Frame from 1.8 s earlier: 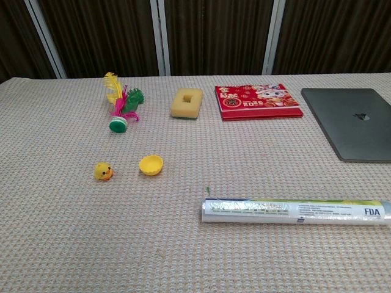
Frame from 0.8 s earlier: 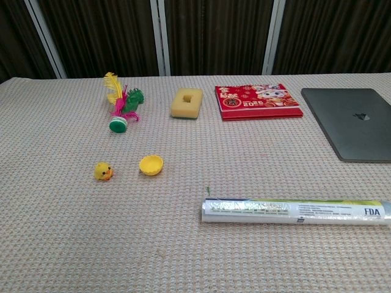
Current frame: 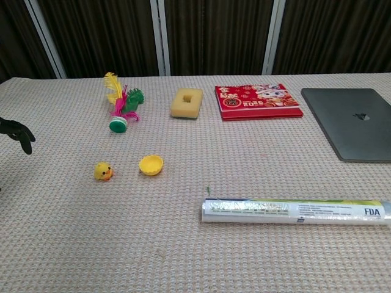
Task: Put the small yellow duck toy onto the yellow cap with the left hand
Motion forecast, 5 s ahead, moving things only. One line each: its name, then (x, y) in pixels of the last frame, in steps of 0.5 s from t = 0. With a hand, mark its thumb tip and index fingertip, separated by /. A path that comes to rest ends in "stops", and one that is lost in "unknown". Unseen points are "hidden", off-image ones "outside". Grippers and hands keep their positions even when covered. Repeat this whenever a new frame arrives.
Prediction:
left robot hand: (1, 190)/(29, 154) (36, 189)/(59, 157) (54, 184)/(73, 160) (72, 177)/(86, 158) (88, 172)/(100, 155) (93, 177)/(105, 160) (89, 181)/(100, 164) (94, 180)/(105, 164) (97, 178)/(108, 164) (98, 178)/(106, 165) (97, 176)/(104, 163)

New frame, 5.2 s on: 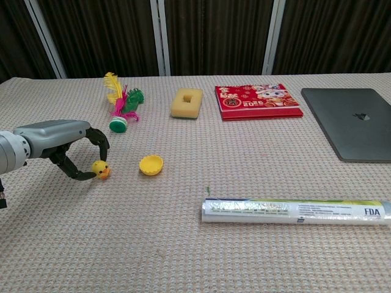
small yellow duck toy: (100, 170) (95, 143) (120, 146) (136, 149) (140, 158) (146, 160) (145, 163) (147, 159) (150, 162) stops
left robot hand: (96, 175)/(103, 161) (90, 148)/(97, 135) (116, 151)/(122, 138) (131, 155)/(137, 141) (136, 164)/(142, 150) (142, 165)/(147, 151) (141, 169)/(147, 155) (144, 164)/(149, 151) (144, 168)/(152, 148) (136, 167)/(150, 129) (74, 124)/(90, 87)

